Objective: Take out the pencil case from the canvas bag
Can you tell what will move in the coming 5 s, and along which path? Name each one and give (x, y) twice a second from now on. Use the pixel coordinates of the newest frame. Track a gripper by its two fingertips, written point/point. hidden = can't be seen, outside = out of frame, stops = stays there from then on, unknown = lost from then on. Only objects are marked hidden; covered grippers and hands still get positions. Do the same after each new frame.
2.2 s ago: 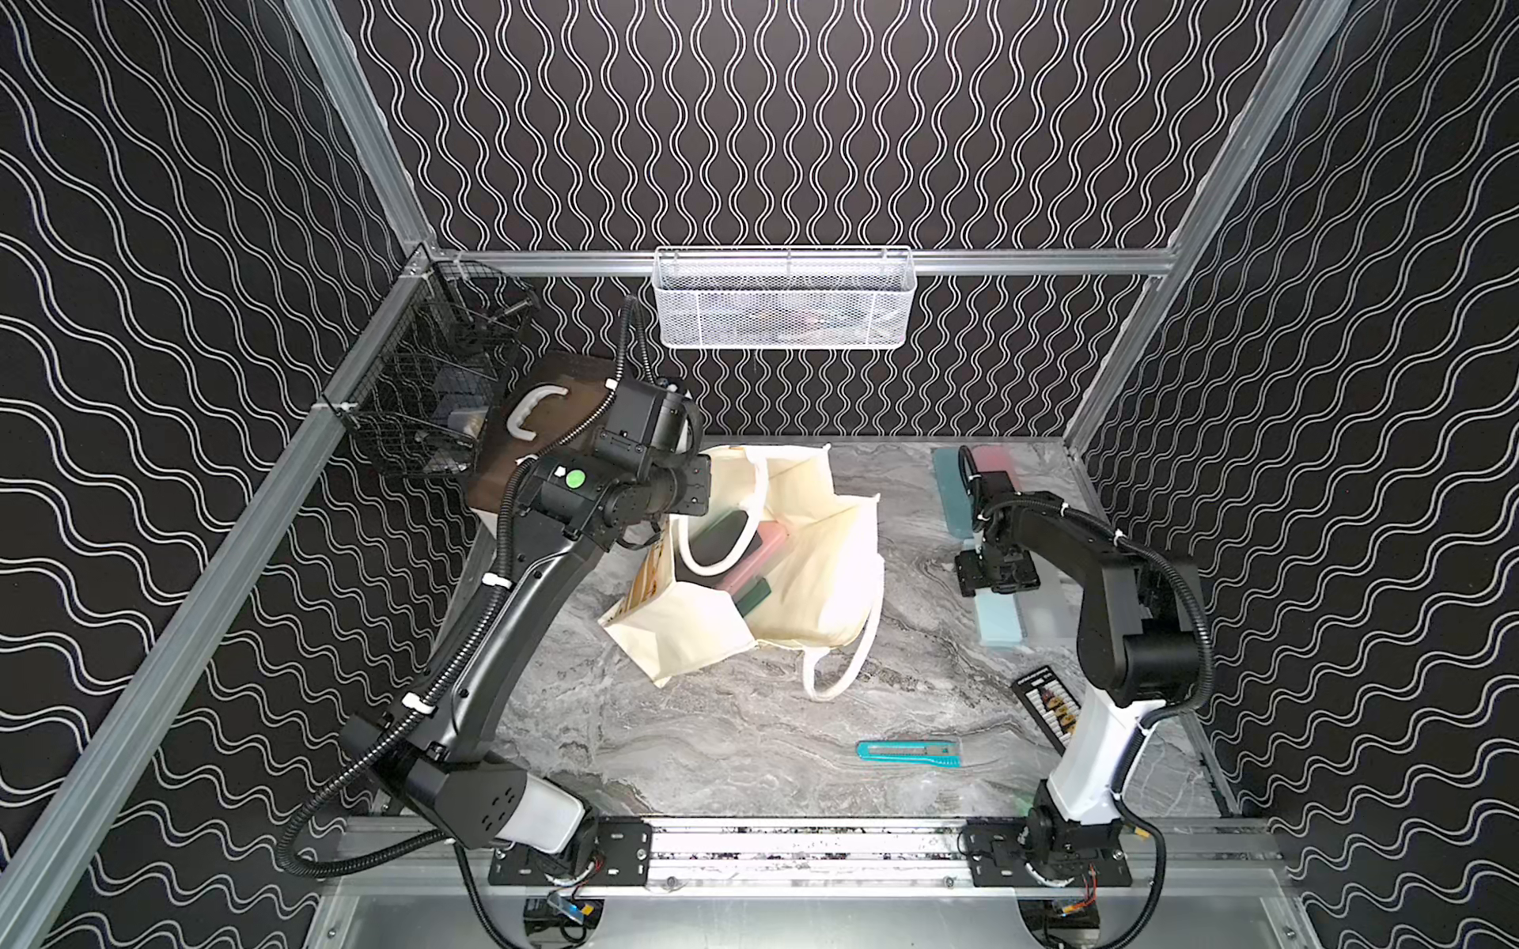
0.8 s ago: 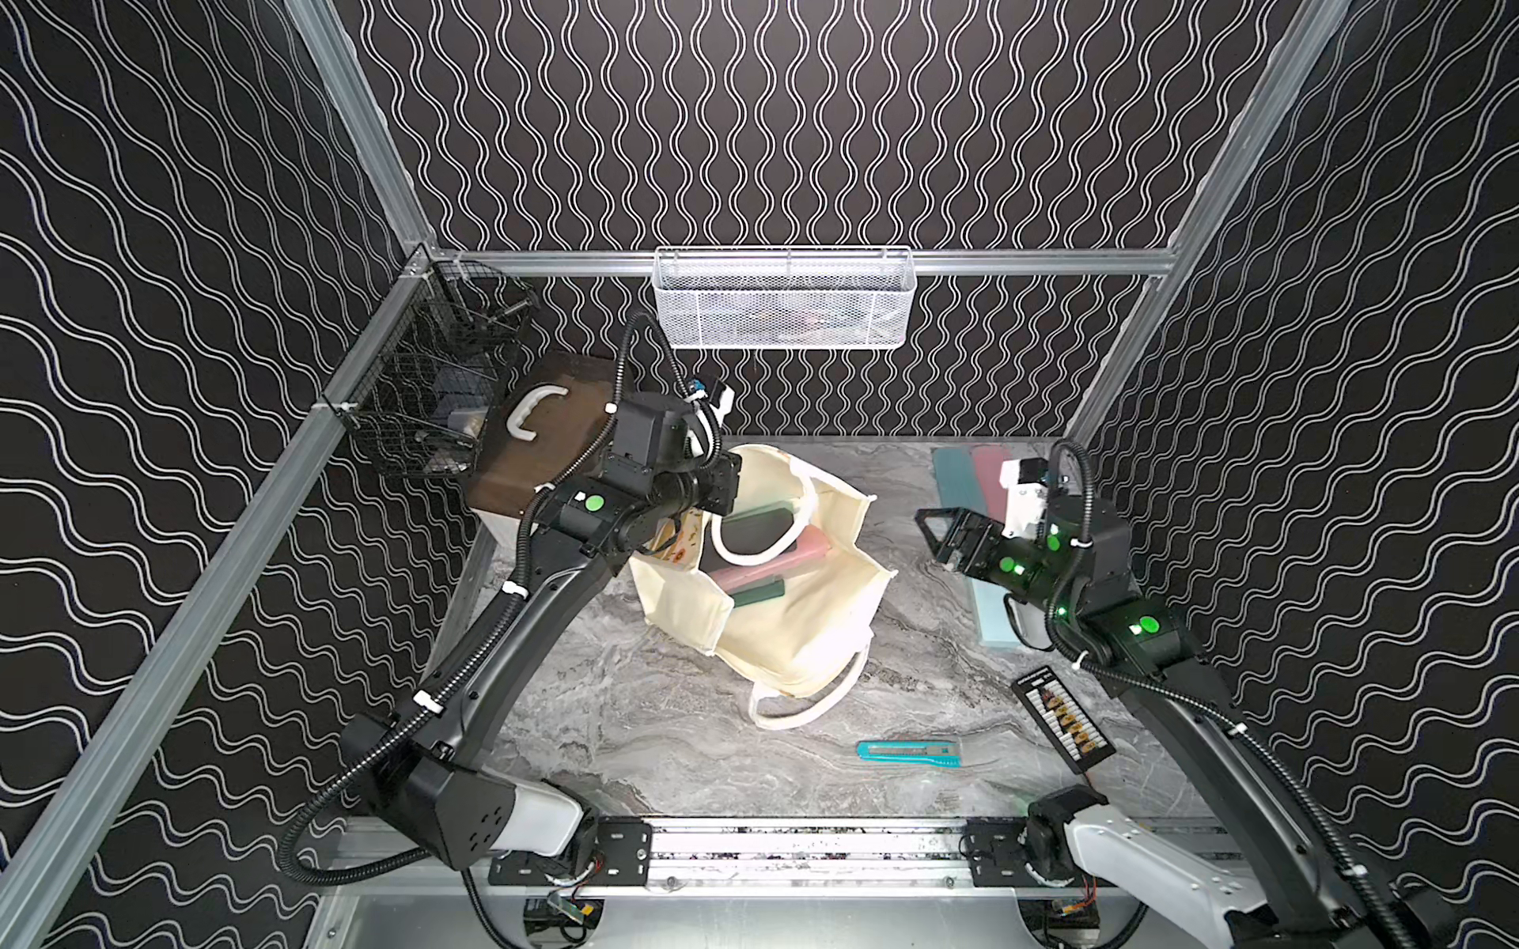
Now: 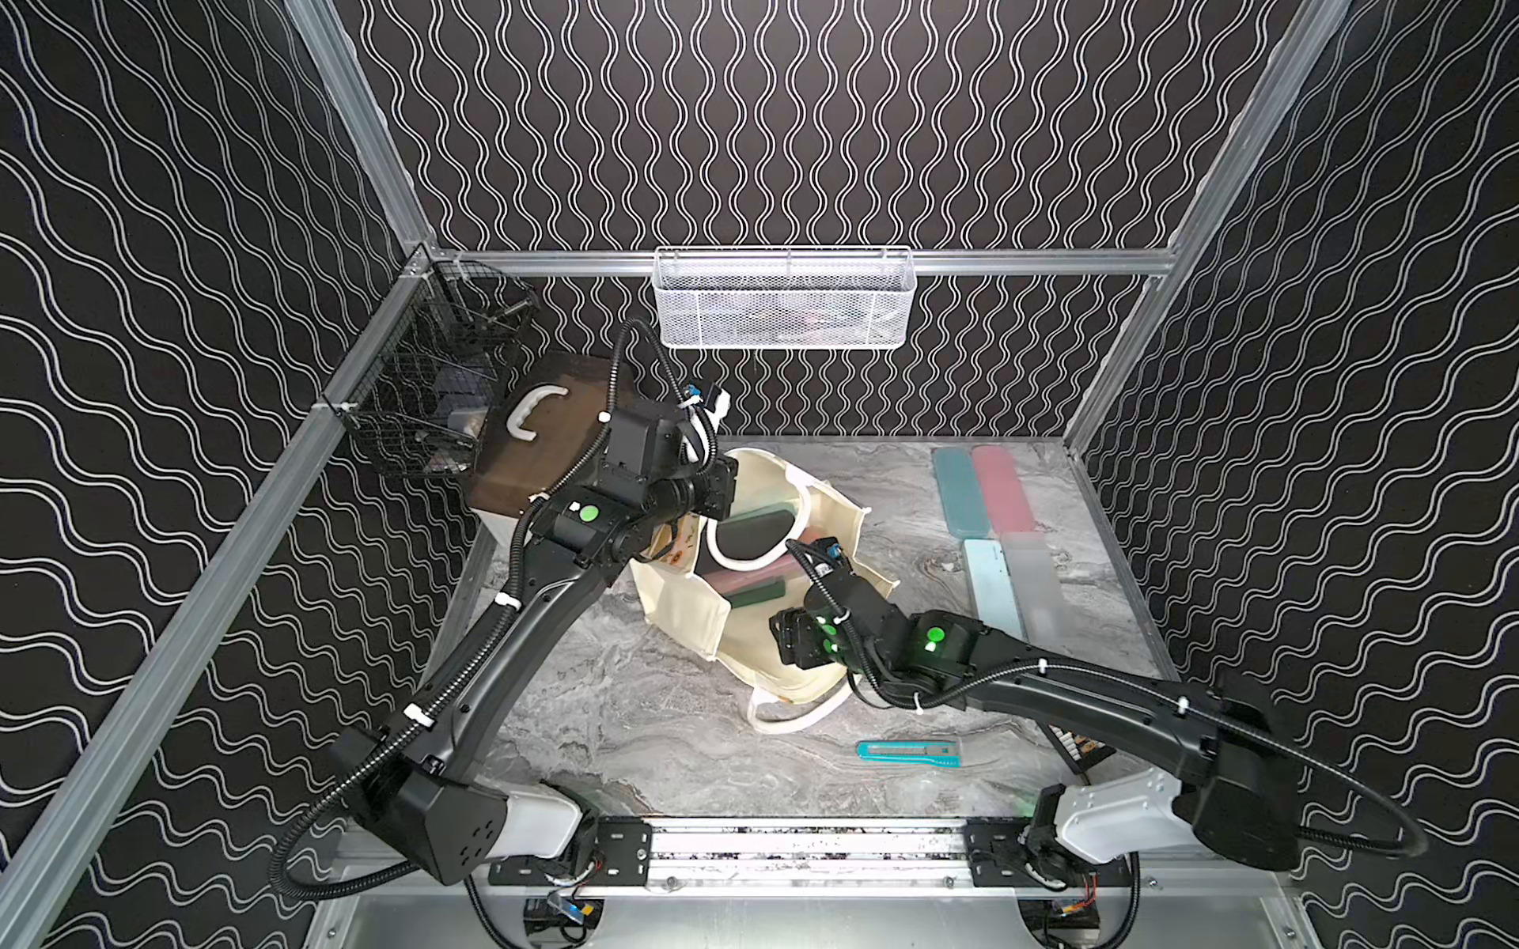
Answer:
cream canvas bag: (762, 574) (762, 571) (762, 569) (771, 571) (779, 574) (780, 579) (781, 590) (787, 601) (790, 604) (792, 598) (795, 590)
black pencil case: (752, 534) (749, 534) (748, 537) (754, 539) (760, 543) (761, 553) (770, 553) (775, 555) (774, 556) (777, 552) (782, 547)
left gripper: (719, 510)/(726, 508) (716, 510)/(723, 508) (714, 513)/(722, 511) (718, 524)/(725, 520) (725, 529)/(732, 524) (733, 524)/(740, 517) (747, 509)/(754, 502) (752, 516)/(759, 509) (751, 527)/(759, 520) stops
right gripper: (781, 648)/(774, 614) (788, 631)/(783, 597) (794, 617)/(789, 582) (803, 605)/(801, 571) (807, 596)/(807, 561) (800, 590)/(802, 554) (785, 597)/(794, 562) (790, 600)/(802, 562) (800, 592)/(805, 552) (799, 586)/(801, 543) (798, 582)/(798, 535)

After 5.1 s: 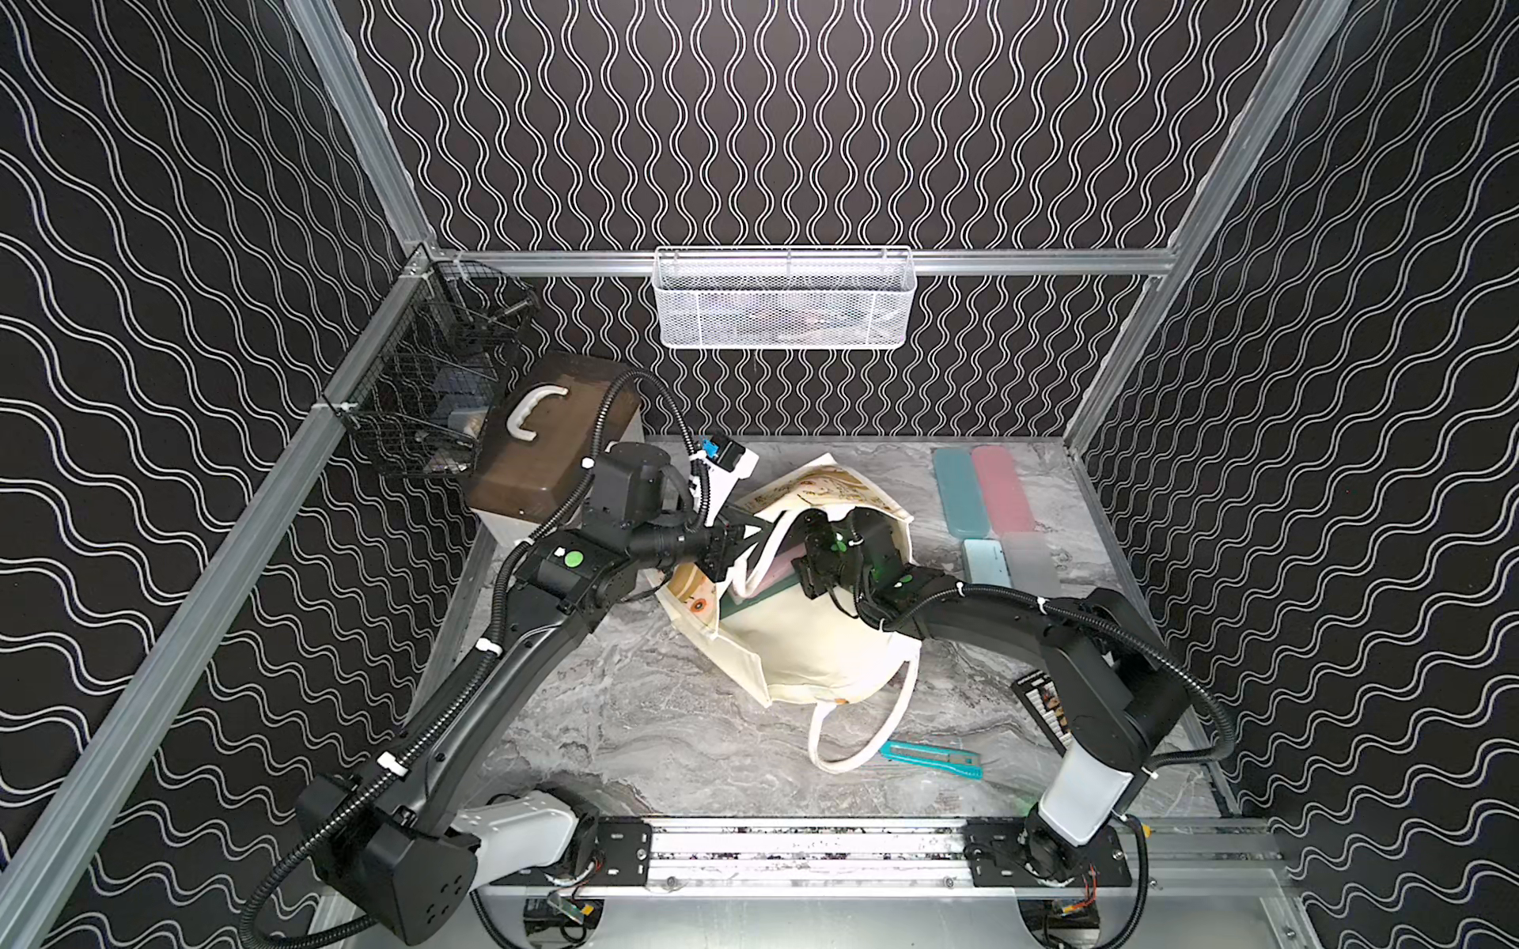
cream canvas bag: (795, 588) (790, 591) (796, 591) (803, 596) (806, 598) (808, 590) (810, 581) (814, 577) (792, 569) (766, 576) (746, 572)
black pencil case: (783, 546) (783, 550) (785, 554) (786, 563) (793, 574) (807, 580) (820, 584) (826, 584) (811, 556) (832, 551) (869, 550)
pink pencil case: (774, 569) (771, 574) (773, 576) hidden (776, 586) (777, 581) (780, 576) (785, 572) (767, 569) (758, 567) (743, 560)
mint green pencil case: hidden hidden hidden (762, 553) (762, 560) (763, 558) (765, 553) (767, 553) (746, 554) (727, 551) (712, 548)
dark green pencil case: (759, 593) (764, 598) (774, 606) (791, 611) (797, 616) (783, 620) (769, 624) (769, 626) (772, 602) (760, 600) (747, 598)
teal utility knife: (930, 759) (964, 762) stops
left gripper: (762, 531)/(767, 524) (762, 534)/(767, 527) (760, 536)/(765, 529) (759, 532)/(764, 525) (746, 520)/(753, 513) (726, 526)/(733, 520) (709, 535)/(716, 530) (703, 538)/(710, 534) (712, 532)/(719, 527) (699, 536)/(706, 531) (681, 532)/(688, 530)
right gripper: (797, 581)/(797, 534) (790, 577)/(795, 534) (804, 577)/(805, 538) (805, 575)/(811, 542) (808, 582)/(819, 551) (821, 590)/(832, 560) (834, 595)/(843, 567) (838, 591)/(847, 565) (818, 569)/(825, 543) (839, 567)/(846, 541) (869, 558)/(880, 535)

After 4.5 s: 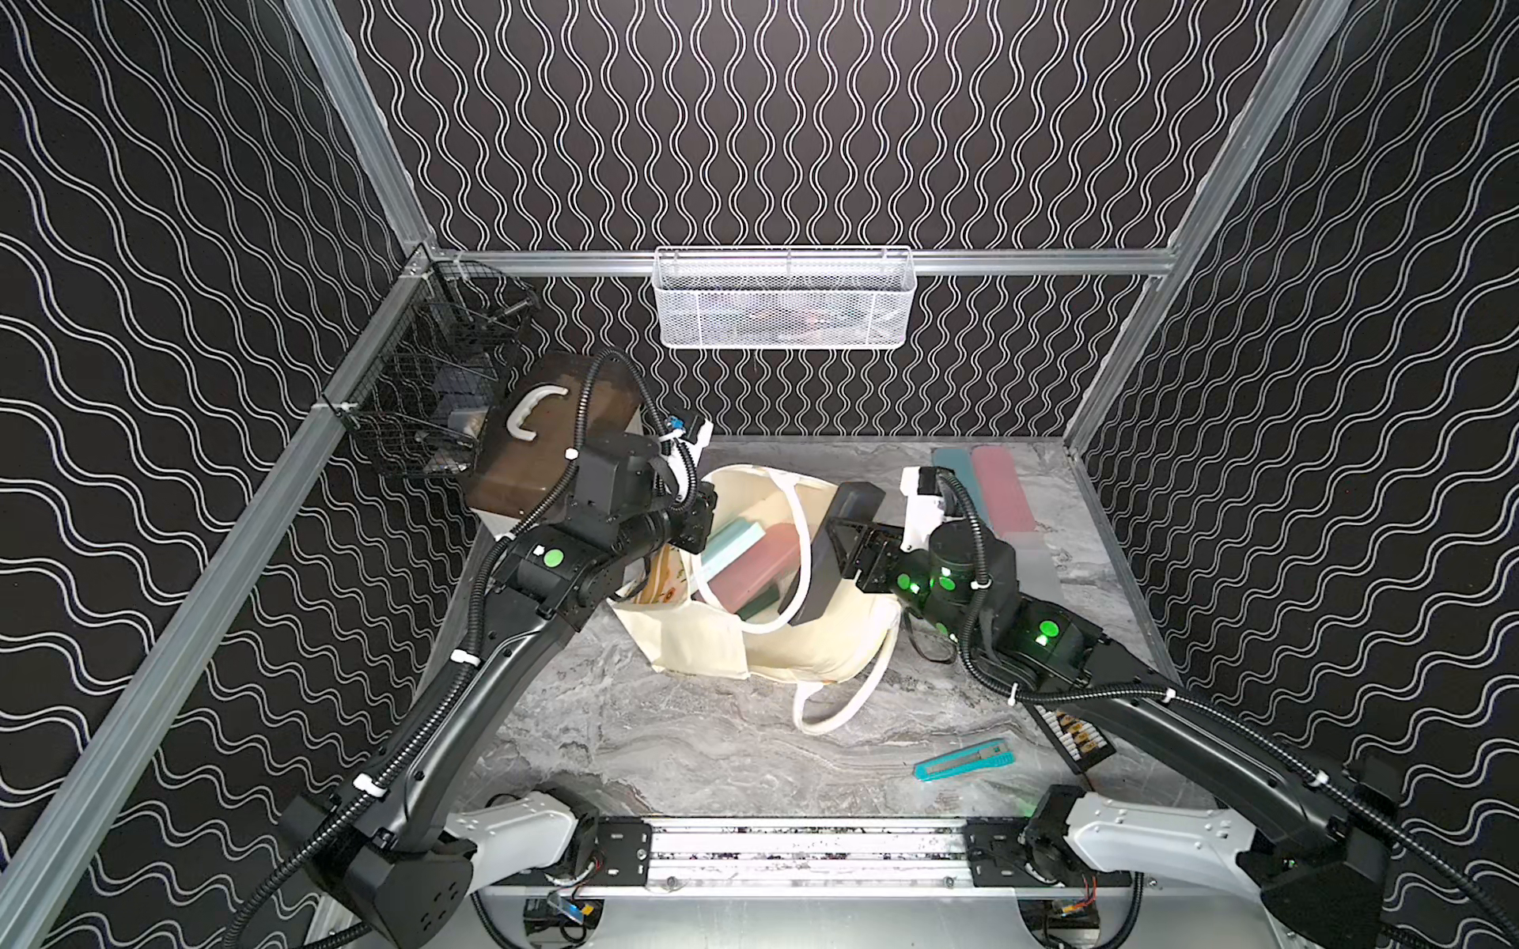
cream canvas bag: (764, 577) (744, 572) (722, 575) (706, 569) (717, 558) (714, 562) (714, 560) (713, 559) (710, 558) (718, 562) (721, 571)
black pencil case: (833, 550) (871, 551) (908, 571) (930, 595) (920, 617) (914, 619) (914, 621) (916, 618) (918, 613) (914, 553) (928, 515)
translucent pencil case: (764, 574) (746, 567) (724, 569) (713, 567) (721, 562) (719, 562) (716, 562) (714, 561) (714, 558) (718, 564) (709, 569)
pink pencil case: (757, 567) (742, 561) (719, 563) (708, 562) (717, 555) (714, 555) stops
mint green pencil case: (726, 550) (710, 548) (687, 546) (674, 543) (681, 541) (679, 543) stops
dark green pencil case: (759, 600) (745, 599) (716, 601) (701, 600) (712, 596) stops
left gripper: (698, 536)/(705, 531) (680, 532)/(687, 529) (667, 524)/(674, 521) (650, 510)/(657, 508) (650, 506)/(657, 506) (650, 518)/(657, 518) (650, 526)/(657, 526) (656, 528)/(663, 528) (663, 527)/(671, 527) (691, 539)/(698, 539) (683, 531)/(690, 531)
right gripper: (840, 567)/(847, 541) (871, 558)/(883, 536) (899, 559)/(926, 555) (908, 566)/(954, 570) (892, 581)/(950, 582) (884, 586)/(954, 593) (892, 620)/(954, 630) (896, 630)/(951, 639) (897, 629)/(947, 634) (891, 571)/(941, 572) (904, 527)/(952, 527)

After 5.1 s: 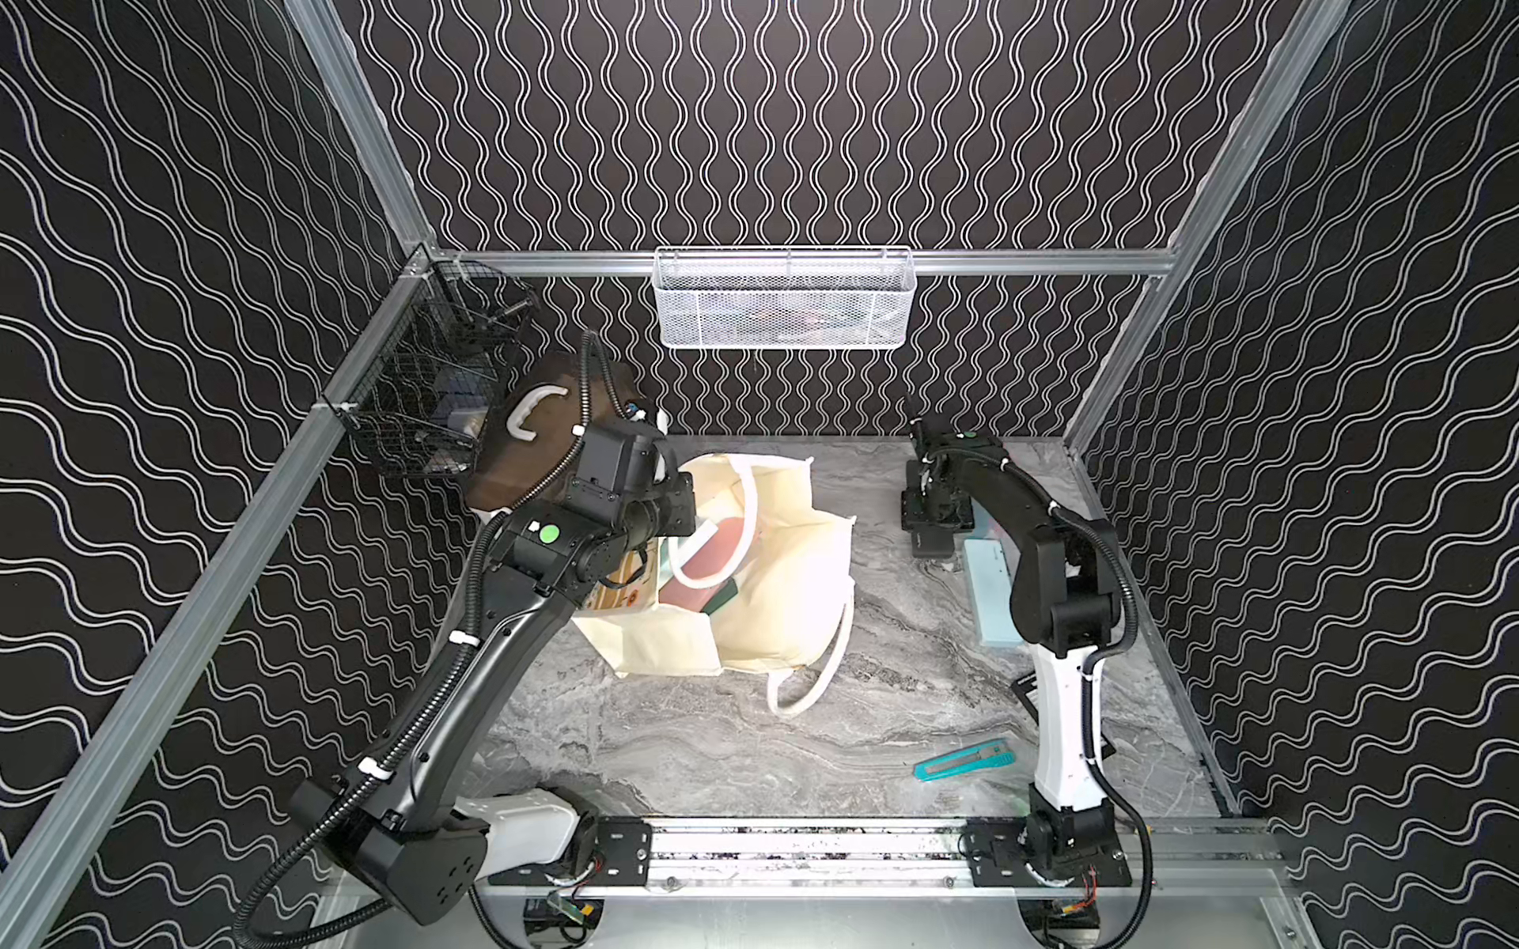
translucent pencil case: (707, 569) (707, 565) (708, 565) (713, 562) (729, 554) (752, 562) (748, 562) (745, 562) (743, 566) (737, 577) (738, 579)
pink pencil case: (703, 562) (703, 558) (703, 558) (708, 555) (725, 546) (755, 550) (750, 550) (745, 550) (742, 557) (735, 567) (735, 569)
mint green pencil case: (676, 553) (674, 551) (674, 550) (680, 548) (701, 533) (729, 520) (725, 519) (721, 518) (722, 523) (718, 532) (717, 538)
left gripper: (681, 529)/(688, 529) (681, 527)/(688, 527) (681, 527)/(688, 527) (682, 525)/(689, 525) (696, 512)/(703, 512) (712, 489)/(719, 486) (710, 489)/(717, 486) (708, 489)/(715, 486) (705, 494)/(713, 492) (701, 501)/(708, 499) (694, 511)/(701, 509)
right gripper: (907, 522)/(954, 522) (903, 512)/(952, 512) (901, 509)/(953, 509) (903, 500)/(960, 502) (930, 484)/(969, 484) (949, 510)/(938, 472) (876, 567)/(866, 530) (803, 625)/(795, 589) (766, 644)/(762, 608) (759, 635)/(756, 598) (769, 625)/(767, 587)

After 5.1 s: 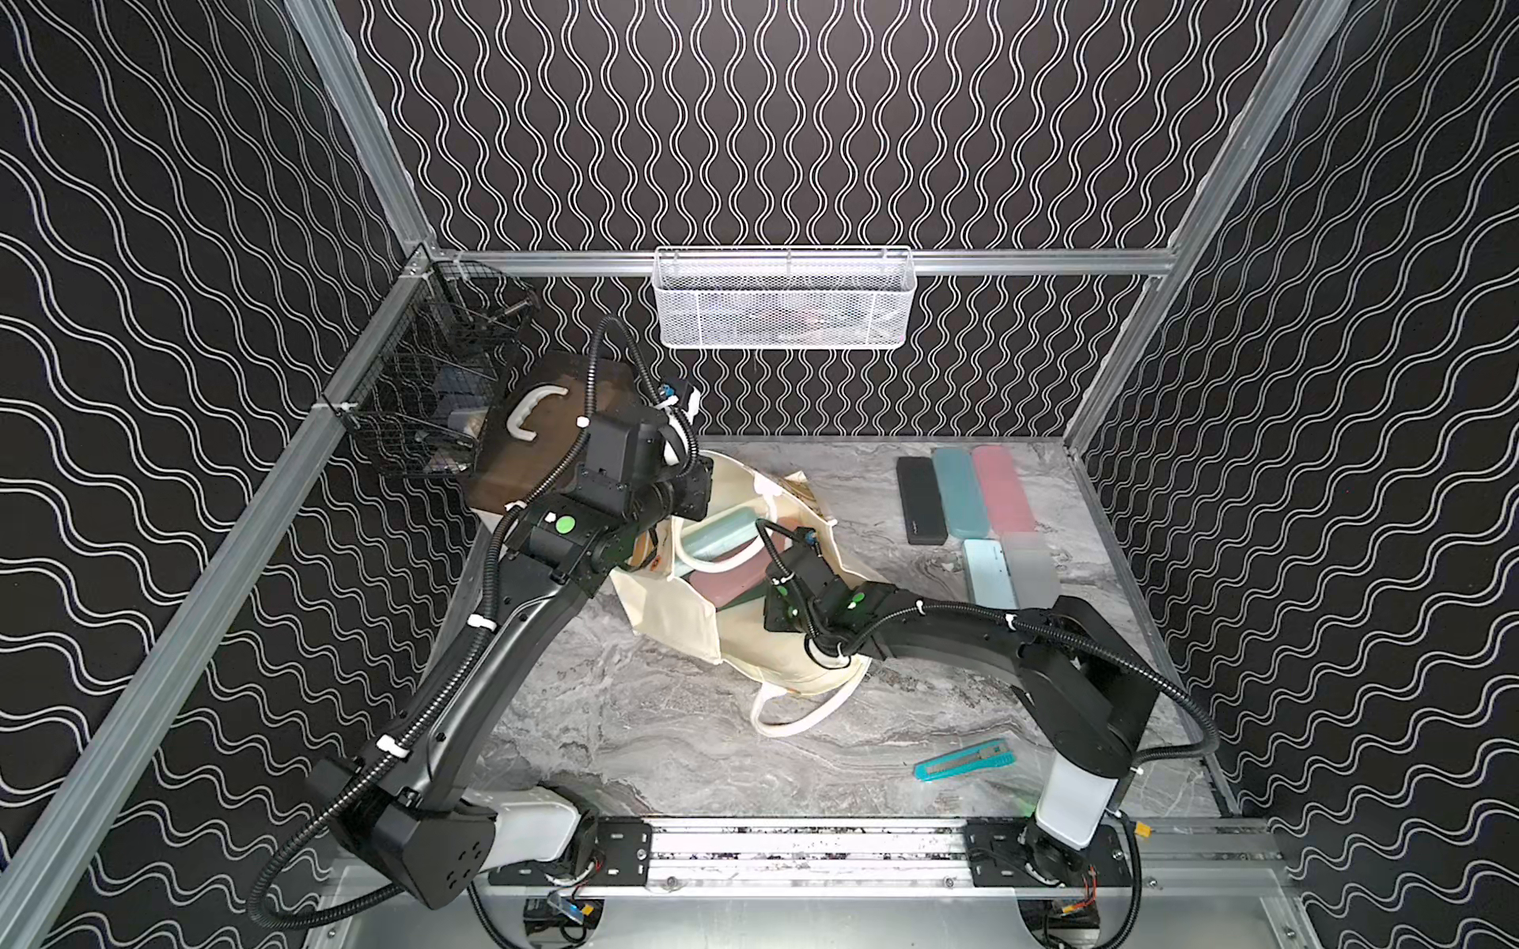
cream canvas bag: (745, 572) (772, 576) (777, 567) (778, 565) (775, 562) (771, 563) (781, 570) stops
translucent pencil case: (738, 579) (756, 568) (759, 563) (762, 562) (762, 562) (763, 562) (767, 564) stops
pink pencil case: (736, 569) (749, 558) (750, 550) (752, 548) (750, 550) (752, 551) (759, 556) stops
left gripper: (693, 512)/(700, 510) (702, 539)/(709, 535) (706, 546)/(713, 540) (707, 550)/(714, 543) (708, 553)/(715, 546) (710, 553)/(717, 546) (710, 551)/(717, 544) (711, 552)/(718, 545) (713, 555)/(720, 548) (725, 552)/(732, 545) (747, 550)/(754, 542)
right gripper: (771, 624)/(769, 586) (794, 593)/(796, 553) (784, 580)/(783, 545) (781, 577)/(778, 543) (778, 577)/(776, 543) (780, 577)/(776, 543) (789, 574)/(785, 539) stops

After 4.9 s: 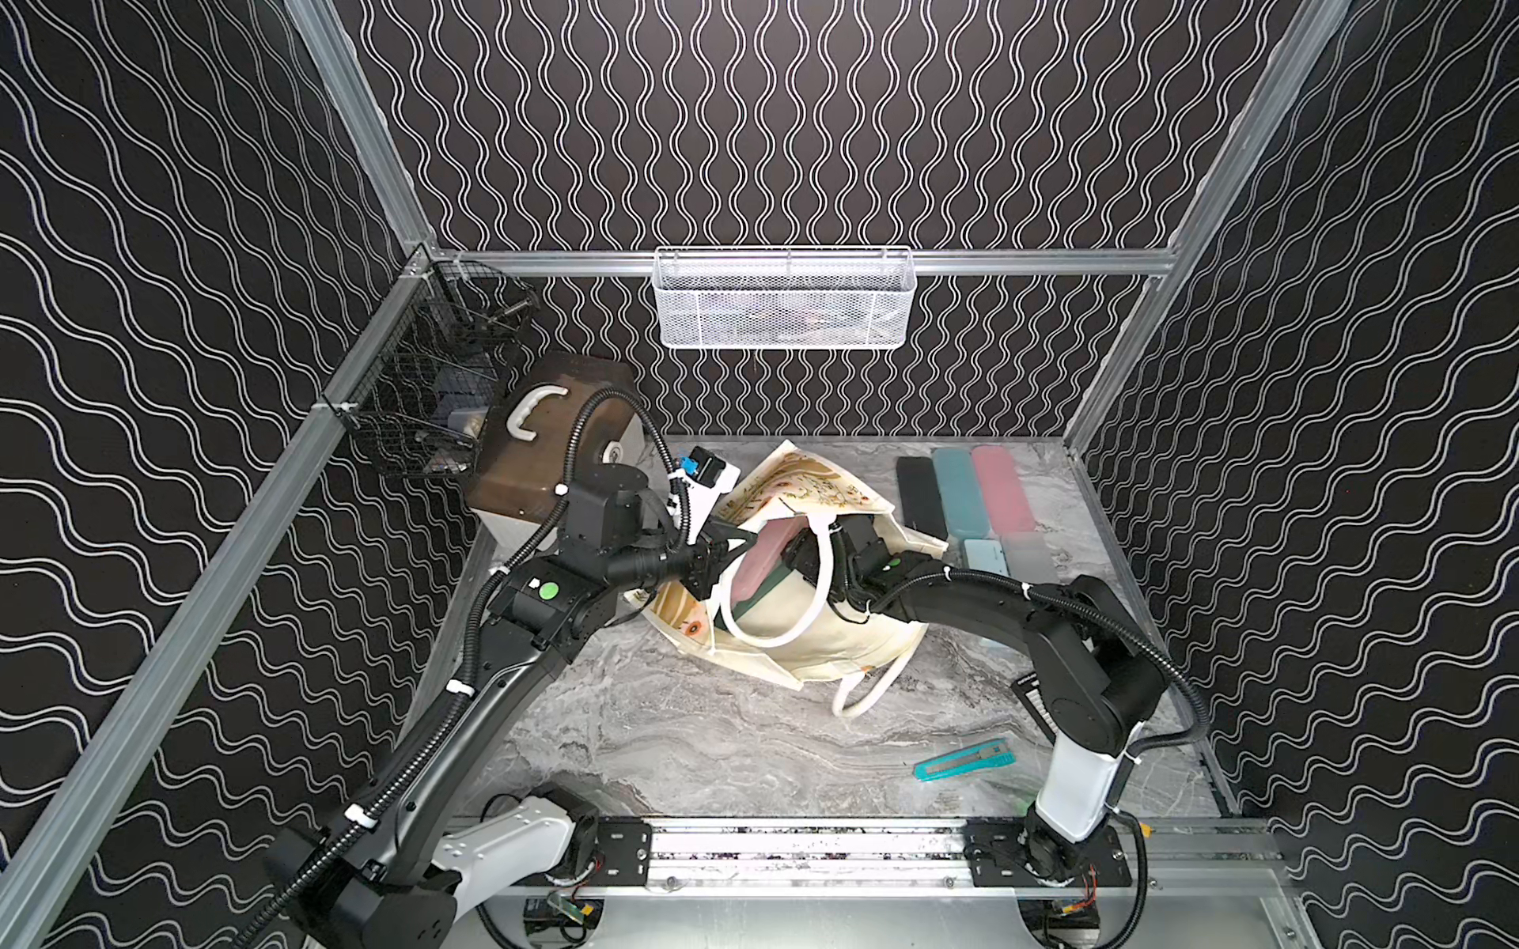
cream canvas bag: (788, 572) (788, 572) (800, 569) (806, 567) (808, 568) (809, 572) (811, 572) (773, 589) (756, 586) (739, 569) (720, 561)
translucent pencil case: (774, 567) (778, 569) (789, 569) (796, 569) (804, 570) (819, 567) (827, 565) (818, 565) (825, 570) (847, 577) (895, 585)
pink pencil case: (764, 558) (769, 565) (776, 564) (771, 561) (767, 568) (774, 569) (785, 582) (758, 590) (742, 589) (731, 580) (713, 574)
mint green pencil case: (741, 546) (748, 560) (752, 562) hidden (736, 579) (743, 584) (759, 592) (737, 567) (723, 556) (709, 548) (687, 543)
dark green pencil case: (764, 588) (771, 591) (779, 591) (781, 597) (774, 611) (774, 619) (795, 633) hidden hidden hidden hidden
left gripper: (745, 548)/(752, 541) (762, 560)/(767, 553) (761, 559)/(766, 552) (742, 548)/(748, 540) (717, 545)/(724, 538) (693, 548)/(700, 543) (699, 540)/(706, 535) (708, 534)/(715, 529) (701, 533)/(708, 528) (686, 527)/(693, 523) (671, 522)/(678, 520)
right gripper: (788, 572)/(788, 543) (788, 569)/(790, 543) (798, 569)/(801, 543) (806, 570)/(808, 545) (817, 577)/(817, 550) (838, 584)/(835, 555) (848, 576)/(843, 548) (832, 573)/(824, 545) (840, 575)/(831, 546) (865, 579)/(856, 551) (906, 583)/(902, 554)

